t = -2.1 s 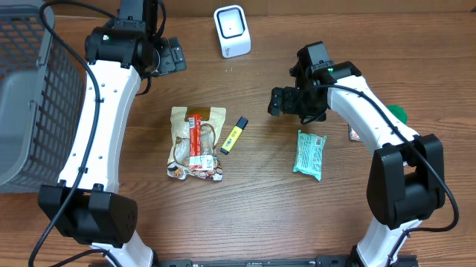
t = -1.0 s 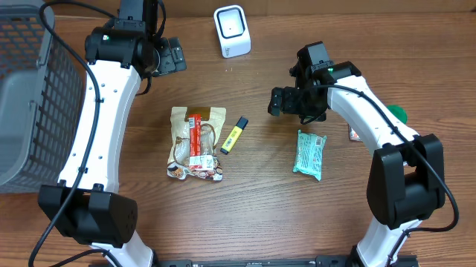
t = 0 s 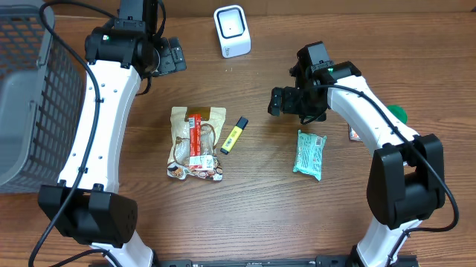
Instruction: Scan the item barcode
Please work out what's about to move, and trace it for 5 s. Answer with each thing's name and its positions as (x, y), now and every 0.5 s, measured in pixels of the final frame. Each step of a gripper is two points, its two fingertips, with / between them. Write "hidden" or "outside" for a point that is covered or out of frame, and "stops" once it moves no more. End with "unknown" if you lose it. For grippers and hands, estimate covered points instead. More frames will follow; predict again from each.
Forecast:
teal wipes packet: (309, 154) (309, 154) (309, 154) (309, 154) (309, 154) (295, 154) (272, 154) stops
robot's right gripper: (270, 111)/(301, 115) (269, 108)/(300, 112) (282, 100)/(290, 102) (269, 92)/(287, 95) (304, 139)/(324, 142) (300, 155)/(318, 161) (272, 149)/(288, 158) (253, 150)/(253, 150) (252, 164)/(252, 164) (305, 172)/(306, 172) (315, 170)/(315, 170)

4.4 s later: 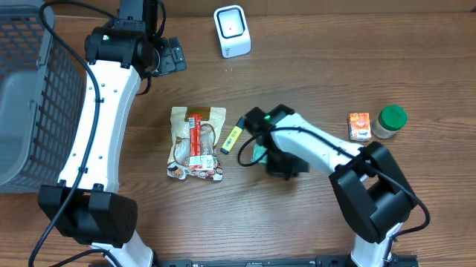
teal wipes packet: (274, 154) (274, 154) (275, 153) (269, 145) (269, 143) (268, 143) (265, 142) (277, 126) (277, 112) (279, 47) (251, 1)
robot's right gripper: (293, 175)/(293, 175) (321, 168)/(321, 168) (296, 177)/(296, 177) (288, 139)/(290, 139) (286, 135)/(294, 136) (277, 136)/(288, 139) (274, 142)/(277, 143) (287, 129)/(287, 129) (287, 114)/(287, 114) (290, 47)/(290, 47) outside

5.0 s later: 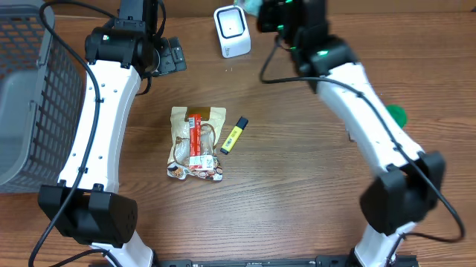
teal wipes packet: (251, 1) hidden hidden (242, 1) (227, 2) (235, 2) (270, 3) (305, 59) (339, 129) stops
robot's right gripper: outside (256, 2)/(256, 2) (257, 0)/(257, 0) (252, 13)/(252, 13) (239, 21)/(239, 21) (245, 16)/(245, 16) (282, 27)/(282, 27) (321, 112)/(321, 112) (345, 125)/(349, 126) (324, 112)/(340, 117) (251, 112)/(268, 117)

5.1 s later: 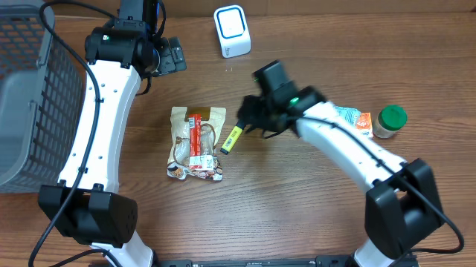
yellow highlighter: (234, 135) (234, 135) (234, 135) (240, 137) (247, 140) (254, 143) (256, 143) (255, 143) hidden hidden (252, 139)
robot's right gripper: (236, 116)/(254, 120) (223, 116)/(236, 119) (232, 123)/(246, 127) (236, 122)/(249, 127) (244, 132)/(254, 135) (263, 127)/(274, 130) (254, 133)/(267, 138) (252, 140)/(265, 145) (270, 147)/(270, 147) (247, 158)/(248, 158) (239, 133)/(240, 133)

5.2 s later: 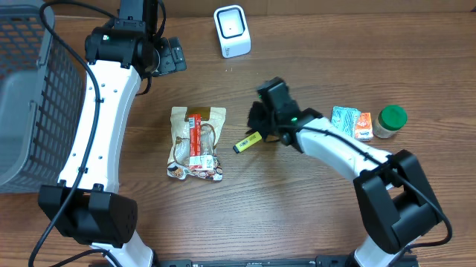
yellow highlighter: (252, 139) (252, 139) (254, 142) (254, 142) (254, 142) (252, 142) (251, 142) (247, 139) (226, 102) (224, 62) (218, 42)
robot's right gripper: (255, 115)/(256, 116) (260, 120)/(261, 120) (266, 142)/(268, 142) (256, 141)/(267, 138) (255, 151)/(269, 142) (259, 154)/(269, 146) (262, 152)/(266, 148) (252, 151)/(257, 147) (234, 114)/(239, 110) (235, 79)/(240, 74) (232, 68)/(236, 63)

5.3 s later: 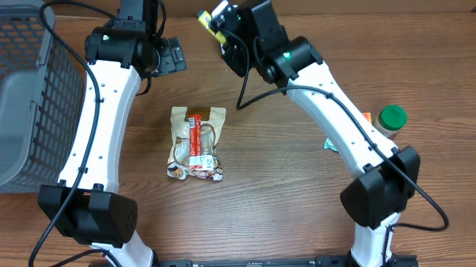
yellow highlighter: (215, 31) (211, 34) (214, 22) (225, 26) (223, 29) (222, 31) (220, 32) (221, 27) (232, 28) (229, 31) (225, 39)
robot's right gripper: (228, 46)/(233, 41) (217, 50)/(222, 47) (233, 30)/(235, 30) (228, 43)/(229, 44) (229, 40)/(229, 43) (223, 40)/(224, 44) (219, 42)/(220, 47) (229, 32)/(228, 36) (235, 38)/(235, 42) (233, 41)/(233, 45) (229, 53)/(229, 56)

